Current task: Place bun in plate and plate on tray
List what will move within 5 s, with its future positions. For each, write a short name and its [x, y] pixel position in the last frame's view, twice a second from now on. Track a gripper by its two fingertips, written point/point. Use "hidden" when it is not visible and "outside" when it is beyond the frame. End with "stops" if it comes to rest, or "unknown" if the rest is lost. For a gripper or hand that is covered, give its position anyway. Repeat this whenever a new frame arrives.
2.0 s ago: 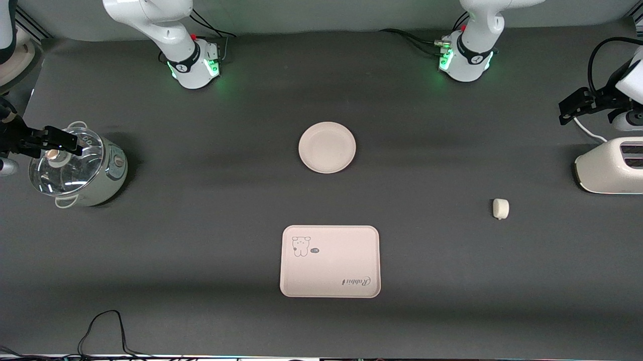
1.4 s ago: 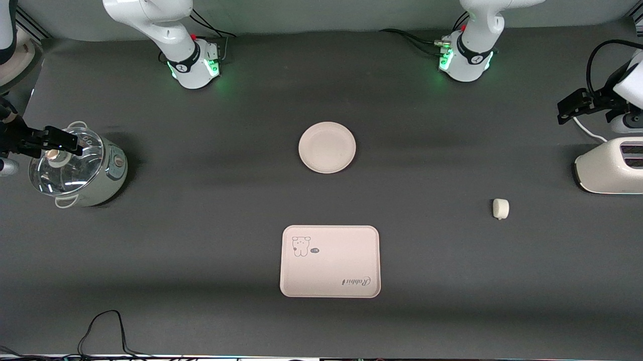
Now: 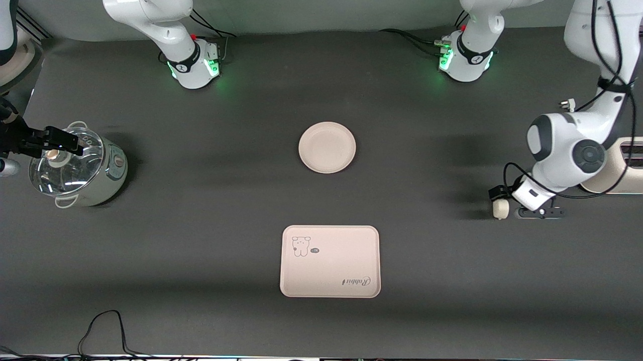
small white bun: [500, 209] [500, 209] [500, 210] [511, 205] [471, 167] hidden hidden hidden hidden hidden hidden
robot's left gripper: [494, 199]/[521, 199] [487, 202]/[508, 203] [494, 204]/[501, 205] [503, 197]/[512, 197] [461, 157]/[472, 156] [369, 125]/[380, 124] [319, 131]/[329, 130] [320, 142]/[330, 141] [320, 146]/[331, 145] [312, 145]/[337, 143] [313, 152]/[339, 149]

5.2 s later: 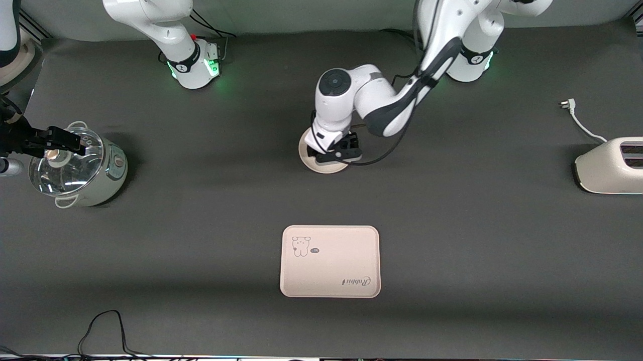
robot's left gripper: [318, 158]/[345, 154] [383, 175]/[415, 168] [492, 182]/[527, 173] [545, 168]/[583, 160] [569, 157]/[610, 148] [576, 150]/[618, 143] [571, 143]/[614, 137] [567, 143]/[609, 139] [557, 144]/[598, 140] stops
robot's right gripper: [45, 154]/[83, 152] [68, 152]/[105, 148] [165, 123]/[202, 122] [247, 86]/[283, 85] [273, 122]/[304, 121] [286, 138]/[311, 137] [287, 148]/[312, 147] [287, 152]/[311, 152] [294, 154]/[306, 154] [300, 154]/[302, 154] [301, 155]/[302, 155]

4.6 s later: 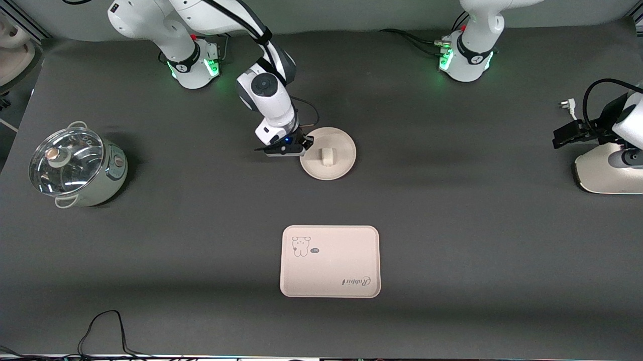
small white bun: [328, 156] [328, 160] [329, 168] [330, 177] [332, 198] [334, 231] [336, 260] [333, 264] stops
round cream plate: [328, 153] [328, 157] [329, 165] [331, 173] [332, 194] [334, 228] [336, 257] [333, 260] stops
robot's right gripper: [300, 154]/[302, 154] [300, 155]/[301, 155] [293, 140]/[295, 140] [296, 149]/[298, 148] [297, 212]/[298, 212] [303, 250]/[304, 250] [305, 249]/[306, 250] [304, 253]/[305, 254] [299, 253]/[314, 257] [247, 221]/[276, 227] [137, 175]/[171, 171]

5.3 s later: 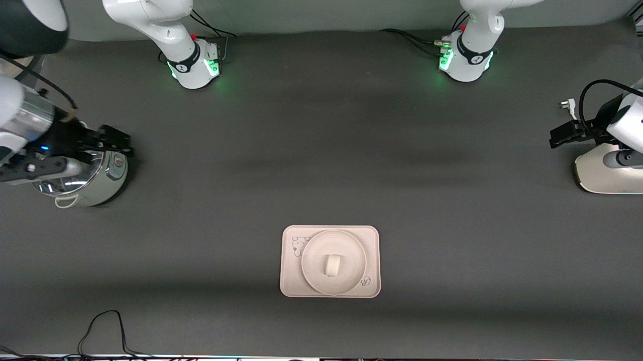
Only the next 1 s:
robot's right gripper: [93, 160]/[130, 154] [45, 155]/[84, 152] [43, 155]/[82, 152]

